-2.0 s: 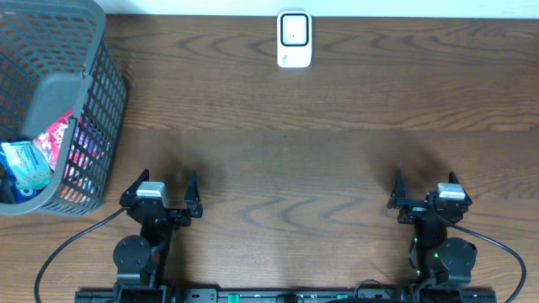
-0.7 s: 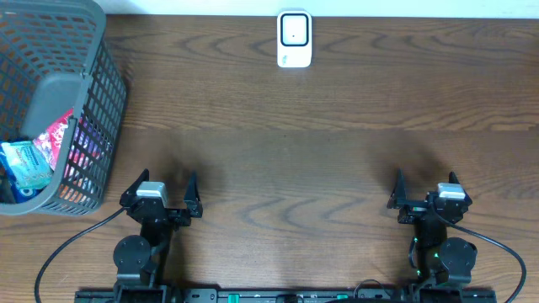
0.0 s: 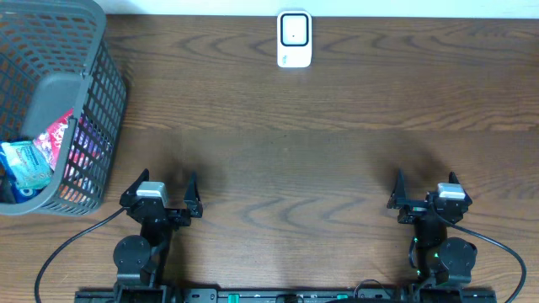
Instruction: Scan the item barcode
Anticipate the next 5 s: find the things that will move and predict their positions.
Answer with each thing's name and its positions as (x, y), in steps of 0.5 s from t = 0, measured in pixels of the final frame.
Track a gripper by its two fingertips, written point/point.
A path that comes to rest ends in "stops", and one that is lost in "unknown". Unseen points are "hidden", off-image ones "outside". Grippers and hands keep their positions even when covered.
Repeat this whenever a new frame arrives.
robot's left gripper: (149, 170)/(193, 173) (149, 170)/(193, 173) (149, 170)/(193, 173) (149, 170)/(193, 173) (149, 170)/(193, 173) (161, 168)/(203, 176) (189, 168)/(227, 190) (151, 145)/(202, 170) (122, 42)/(177, 56) outside/(25, 19) (0, 104)/(37, 71)

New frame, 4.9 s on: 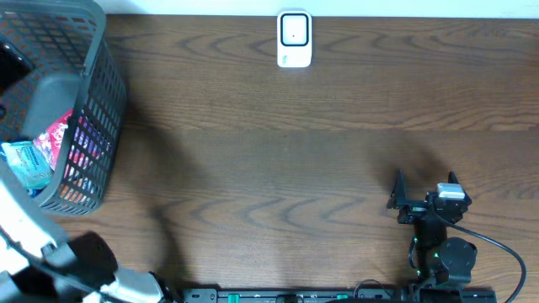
red and purple packet: (67, 141) (67, 141) (67, 141) (67, 133) (67, 125) (91, 45) (262, 93) (305, 124) (311, 127) stops
robot's left gripper: outside/(26, 61) (39, 118)/(73, 89) (60, 141)/(95, 119) (76, 144)/(89, 136) (67, 108)/(70, 106) (116, 47)/(120, 46) (265, 87)/(268, 87) (305, 120)/(319, 121) (256, 79)/(297, 79) outside/(38, 40) outside/(7, 61)

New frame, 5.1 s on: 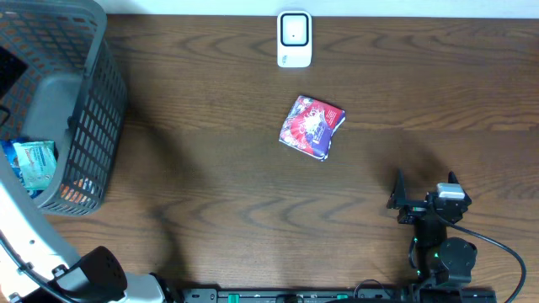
small orange packet: (77, 190) (77, 190) (77, 190) (77, 190) (79, 188) (83, 188) stops
robot's left gripper: outside/(7, 61) outside/(26, 83) (20, 139)/(50, 110) (45, 171)/(69, 143) (71, 182)/(87, 159) (70, 184)/(84, 160) (77, 191)/(89, 167) (82, 180)/(82, 179) (44, 128)/(45, 126) (32, 147)/(58, 108) (74, 184)/(93, 149)

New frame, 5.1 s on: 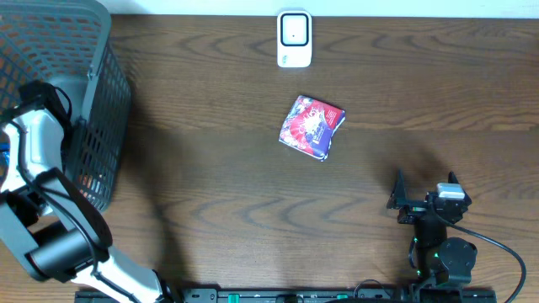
red and purple packet: (312, 128) (312, 128) (312, 128) (312, 128) (312, 128) (312, 128) (316, 128) (325, 127) (331, 128) stops
small orange packet: (85, 185) (80, 172) (78, 131) (135, 71) hidden (253, 125) (266, 130) (285, 136) (293, 141) stops
robot's left gripper: (76, 186)/(95, 151) (87, 175)/(88, 173) (25, 121)/(26, 119) (144, 67)/(146, 67) (238, 82)/(240, 82) (245, 113)/(247, 113) (265, 127)/(267, 127) (294, 135)/(306, 138) (264, 109)/(294, 114) (161, 78)/(207, 72) (70, 107)/(117, 84)

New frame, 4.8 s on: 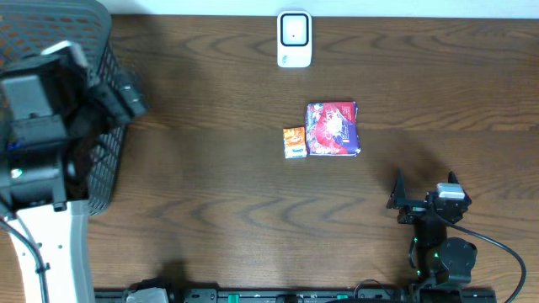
teal wipes packet: hidden hidden hidden hidden hidden (44, 167) (44, 167) (44, 167) (44, 167) (46, 160) (28, 88)
robot's left gripper: (82, 101)/(130, 80) (68, 108)/(115, 84) (68, 108)/(115, 84) (67, 108)/(114, 84) (65, 109)/(113, 84) (25, 111)/(72, 81) (8, 149)/(35, 121) (33, 162)/(57, 142) (43, 167)/(68, 154) (54, 156)/(57, 154) (17, 85)/(21, 81)

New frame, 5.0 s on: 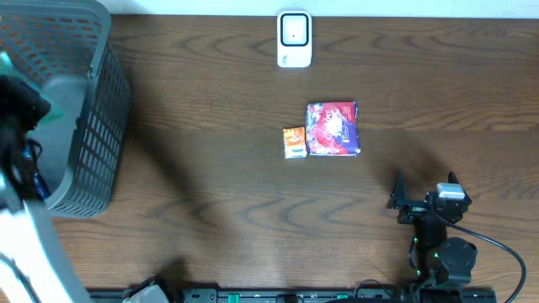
teal wipes packet: (28, 88) (172, 83) (241, 108) (267, 132) (272, 136) stops
robot's left gripper: (17, 85)/(21, 81) (181, 69)/(185, 69) (252, 98)/(256, 98) (257, 120)/(273, 120) (232, 92)/(262, 91) (8, 76)/(47, 52) outside/(24, 120) (21, 177)/(50, 160) (29, 181)/(53, 168) (26, 190)/(49, 176) (38, 183)/(39, 183)

